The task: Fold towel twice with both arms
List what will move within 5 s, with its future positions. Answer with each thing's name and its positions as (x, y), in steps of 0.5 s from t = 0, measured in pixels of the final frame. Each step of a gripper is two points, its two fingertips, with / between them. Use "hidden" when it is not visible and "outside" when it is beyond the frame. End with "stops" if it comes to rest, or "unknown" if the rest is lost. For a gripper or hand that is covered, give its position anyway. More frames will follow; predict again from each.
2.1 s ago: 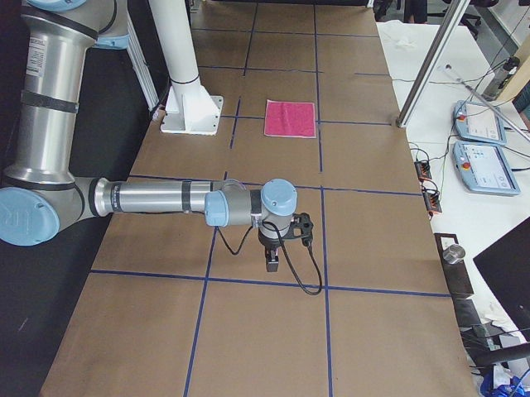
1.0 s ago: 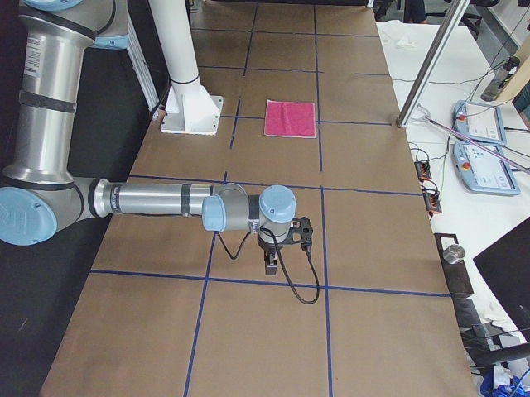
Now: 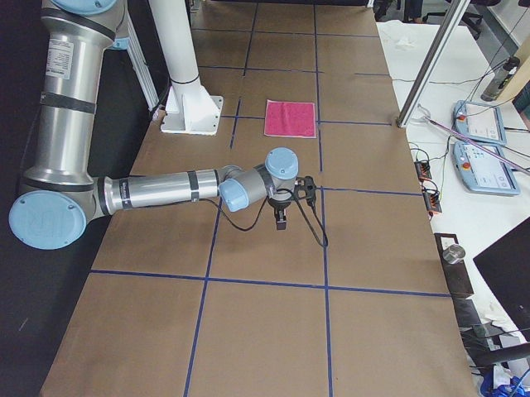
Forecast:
robot's left gripper: outside (288, 11)/(288, 17) (285, 34)/(289, 41) (277, 54)/(283, 62) (272, 64)/(280, 71) (271, 65)/(278, 72) (271, 65)/(278, 72) (271, 65)/(278, 72) (269, 67)/(277, 74) (264, 81)/(271, 89) (263, 92)/(270, 100)
robot's right gripper: (277, 200)/(279, 224) (278, 164)/(278, 186) (278, 135)/(275, 154) (271, 120)/(265, 136) (269, 121)/(261, 134) (270, 125)/(263, 137) (269, 129)/(262, 138) (266, 132)/(264, 136) (264, 132)/(264, 132) stops

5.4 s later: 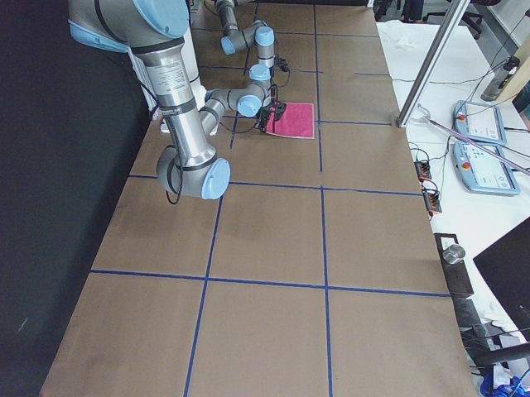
robot's left gripper: (263, 95)/(269, 103) (264, 97)/(268, 103) (264, 99)/(268, 104) (266, 102)/(267, 103) (266, 101)/(266, 102) (264, 95)/(264, 95) (269, 92)/(269, 92) (282, 96)/(283, 96) (290, 101)/(291, 101) (294, 101)/(295, 101) (297, 101)/(297, 101)
robot's right gripper: (263, 132)/(263, 132) (264, 132)/(264, 132) (264, 132)/(264, 132) (264, 132)/(264, 132) (264, 131)/(264, 131) (259, 127)/(259, 127) (266, 123)/(266, 123) (282, 124)/(282, 124) (290, 128)/(290, 128) (296, 129)/(296, 129) (299, 130)/(299, 130)

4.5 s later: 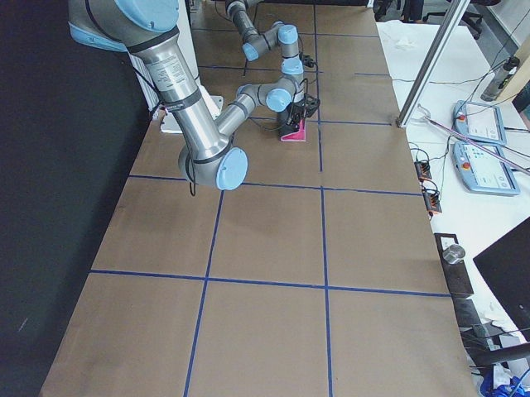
robot's left gripper: (295, 101)/(295, 101) (297, 101)/(297, 101) (298, 101)/(300, 103) (293, 95)/(302, 99) (283, 98)/(292, 102) (275, 102)/(284, 107) (275, 104)/(282, 108) (280, 106)/(280, 106) (283, 105)/(283, 105) (290, 105)/(290, 105) (286, 118)/(286, 118)
robot's right gripper: (296, 129)/(296, 129) (299, 130)/(299, 130) (303, 126)/(297, 133) (306, 114)/(296, 127) (299, 119)/(289, 134) (298, 120)/(288, 135) (298, 120)/(288, 135) (297, 119)/(287, 134) (298, 120)/(287, 135) (299, 123)/(288, 138) (299, 133)/(289, 149)

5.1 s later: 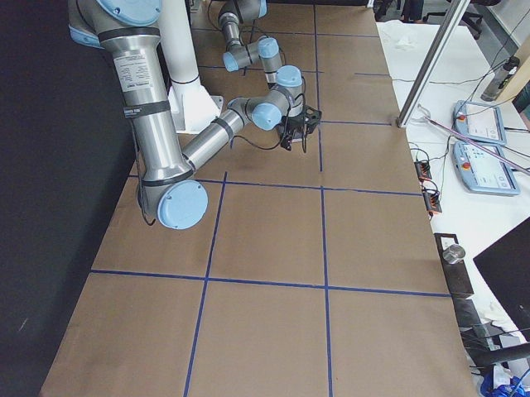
robot's left gripper: (285, 120)/(285, 120) (285, 130)/(285, 130) (288, 132)/(291, 133) (292, 124)/(303, 128) (292, 99)/(301, 104) (289, 65)/(291, 72) (287, 33)/(284, 41) (288, 8)/(282, 15) outside/(282, 0) outside outside
robot's right gripper: (298, 133)/(289, 149) (298, 136)/(288, 152) (297, 138)/(287, 154) (291, 144)/(280, 160) (288, 146)/(280, 165) (294, 160)/(289, 181) (289, 187)/(288, 210) (276, 214)/(278, 240) (266, 227)/(269, 254) (262, 234)/(264, 262) (260, 240)/(261, 268)

